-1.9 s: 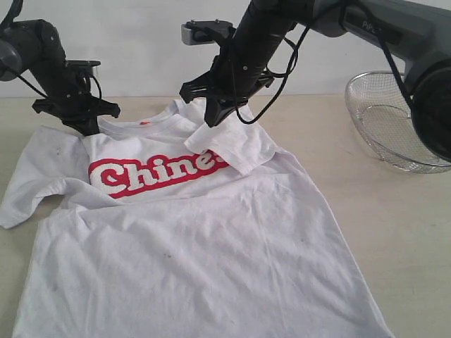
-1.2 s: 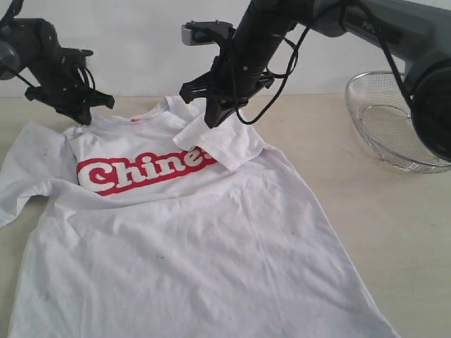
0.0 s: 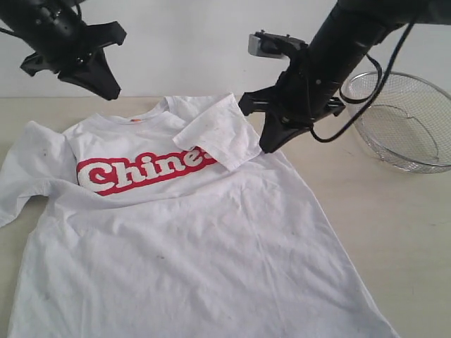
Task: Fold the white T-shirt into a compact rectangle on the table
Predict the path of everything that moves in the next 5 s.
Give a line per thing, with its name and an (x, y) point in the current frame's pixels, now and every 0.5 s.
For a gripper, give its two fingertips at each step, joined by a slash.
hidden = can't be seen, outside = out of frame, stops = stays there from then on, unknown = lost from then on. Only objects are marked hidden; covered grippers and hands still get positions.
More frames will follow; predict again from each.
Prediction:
white T-shirt: (185, 237) (185, 237) (185, 237) (183, 237) (172, 237) (168, 238) stops
robot's left gripper: (116, 96)/(119, 95) (139, 268)/(142, 268) (115, 332)/(118, 332) outside outside outside (13, 197)/(15, 196) outside outside outside/(12, 173) (3, 178)/(5, 176)
robot's right gripper: (263, 149)/(263, 149) (277, 232)/(277, 232) (288, 251)/(288, 251) (288, 251)/(288, 251) (288, 253)/(288, 253) (276, 251)/(277, 251) (274, 250)/(274, 250) (272, 248)/(272, 248) stops

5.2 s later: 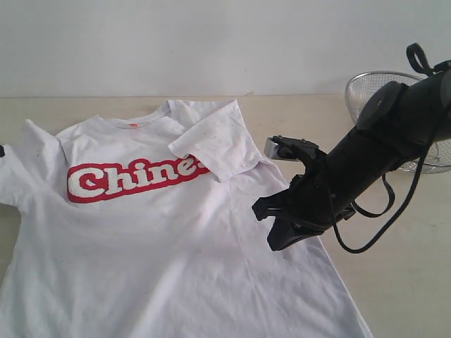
robot's left gripper: (1, 154)/(3, 152) (45, 129)/(47, 128) (102, 134)/(105, 132) (64, 124)/(87, 107) (14, 125)/(39, 108) (25, 146)/(48, 128) (44, 140)/(54, 132) (43, 137)/(45, 136) (31, 141)/(33, 141) (15, 139)/(42, 129) (30, 135)/(56, 123)

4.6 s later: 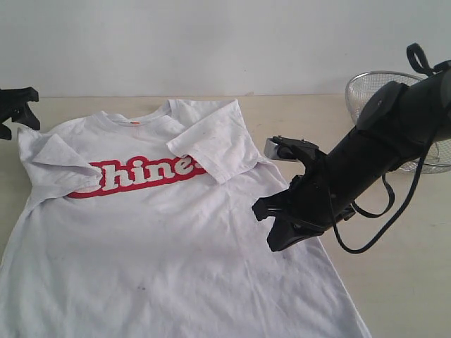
robot's left gripper: (13, 135)/(40, 126) (34, 135)/(59, 124) (42, 156)/(67, 145) (60, 152)/(68, 148) (90, 132)/(96, 127) (100, 120)/(115, 98) (63, 129)/(76, 116) (50, 167)/(64, 151) (25, 194)/(42, 175) (44, 171)/(46, 168) (42, 161)/(44, 159)
robot's right gripper: (269, 247)/(270, 247) (269, 247)/(270, 247) (269, 247)/(270, 247) (269, 247)/(270, 247) (269, 247)/(270, 247) (269, 248)/(269, 248) (282, 238)/(283, 238) (294, 226)/(317, 232) (283, 220)/(304, 226) (232, 83)/(232, 84) (217, 126)/(217, 126)

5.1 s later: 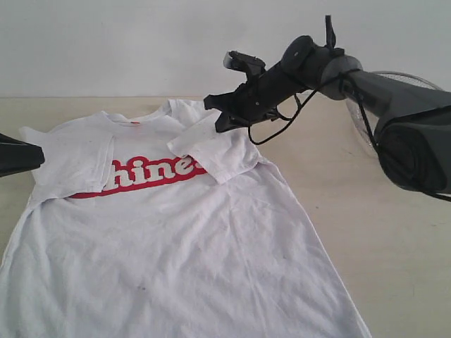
white T-shirt: (168, 239) (170, 238) (172, 237) (176, 236) (182, 236) (185, 235) stops
robot's left gripper: (42, 160)/(44, 158) (41, 160)/(43, 158) (41, 160)/(43, 158) (41, 160)/(43, 158) (41, 160)/(43, 158) (41, 160)/(43, 158) (37, 176)/(60, 145) (35, 210)/(63, 179) outside/(34, 259) outside/(30, 293) outside/(38, 331)
robot's right gripper: (218, 128)/(218, 128) (232, 134)/(232, 134) (240, 134)/(240, 134) (248, 134)/(248, 134) (271, 135)/(271, 135) (265, 121)/(265, 121) (257, 51)/(257, 51) (301, 93)/(301, 93) (354, 310)/(400, 306) outside outside

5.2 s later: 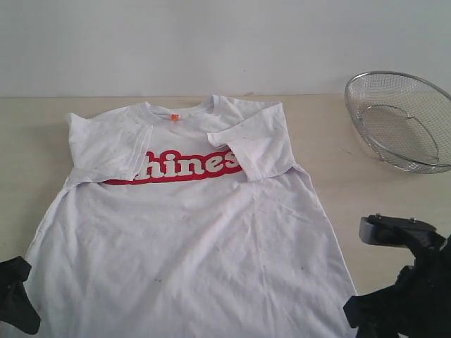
white T-shirt: (186, 235) (186, 235) (186, 235) (186, 232) (181, 218) (176, 204) (173, 191) (172, 179) (173, 167) (179, 154) (180, 151)
robot's left gripper: outside/(38, 330) outside/(45, 328) outside (39, 330)/(42, 328) (45, 283)/(48, 281) (48, 215)/(51, 213) (57, 187)/(59, 185) (67, 161)/(69, 159) (77, 156)/(79, 154) (76, 128)/(78, 126) (81, 132)/(83, 131)
robot's right gripper: outside outside outside outside (300, 267)/(300, 267) (288, 184)/(288, 184) (281, 152)/(281, 152) (268, 130)/(268, 130) (260, 120)/(260, 120) (258, 95)/(258, 95) (261, 91)/(262, 91)

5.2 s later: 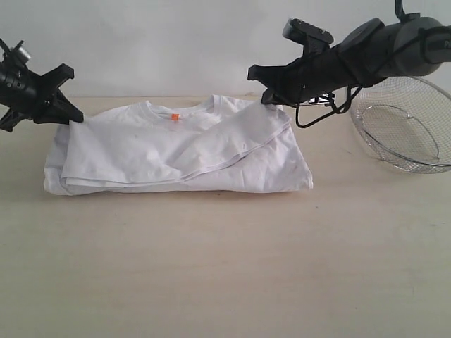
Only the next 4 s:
robot's left gripper: (80, 120)/(82, 119) (86, 128)/(90, 125) (77, 146)/(106, 120) (39, 147)/(71, 123) (48, 191)/(82, 168) (54, 203)/(86, 186) (30, 182)/(63, 165) (41, 181)/(54, 175) (40, 197)/(66, 183)
robot's right gripper: (264, 100)/(264, 100) (264, 100)/(267, 101) (247, 101)/(276, 112) (281, 133)/(312, 145) (279, 159)/(305, 167) (274, 177)/(298, 180) (277, 176)/(301, 178) (281, 181)/(305, 182) (281, 190)/(305, 191)

